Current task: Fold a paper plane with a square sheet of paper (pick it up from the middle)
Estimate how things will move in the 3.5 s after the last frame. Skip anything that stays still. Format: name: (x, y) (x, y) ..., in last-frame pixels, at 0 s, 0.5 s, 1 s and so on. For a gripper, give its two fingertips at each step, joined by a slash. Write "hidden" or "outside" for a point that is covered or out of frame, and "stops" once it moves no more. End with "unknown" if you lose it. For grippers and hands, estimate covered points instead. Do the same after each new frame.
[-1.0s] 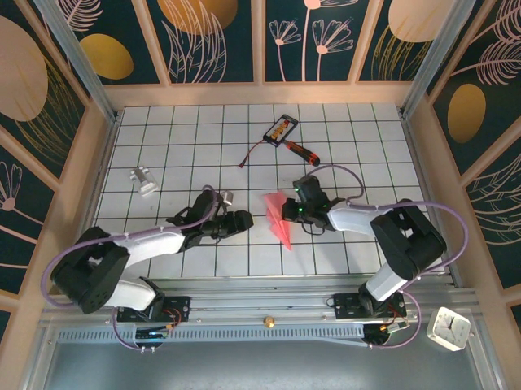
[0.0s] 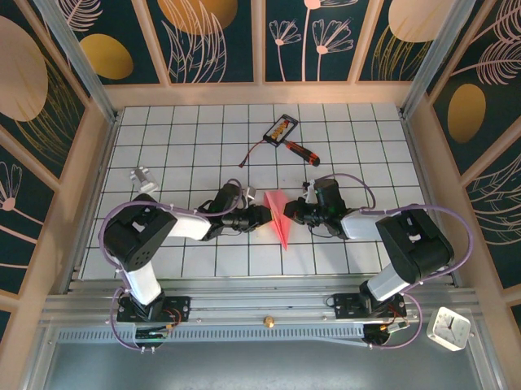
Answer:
robot's left gripper: (268, 221)/(273, 218) (269, 215)/(269, 215) (266, 216)/(267, 216) (263, 219)/(269, 216) (255, 212)/(265, 207) (171, 175)/(200, 169) (132, 195)/(161, 187) (134, 184)/(162, 177)
robot's right gripper: (283, 211)/(283, 211) (288, 214)/(288, 214) (288, 215)/(289, 216) (293, 211)/(296, 213) (302, 205)/(306, 208) (342, 173)/(370, 182) (357, 176)/(384, 185) (359, 178)/(386, 185)

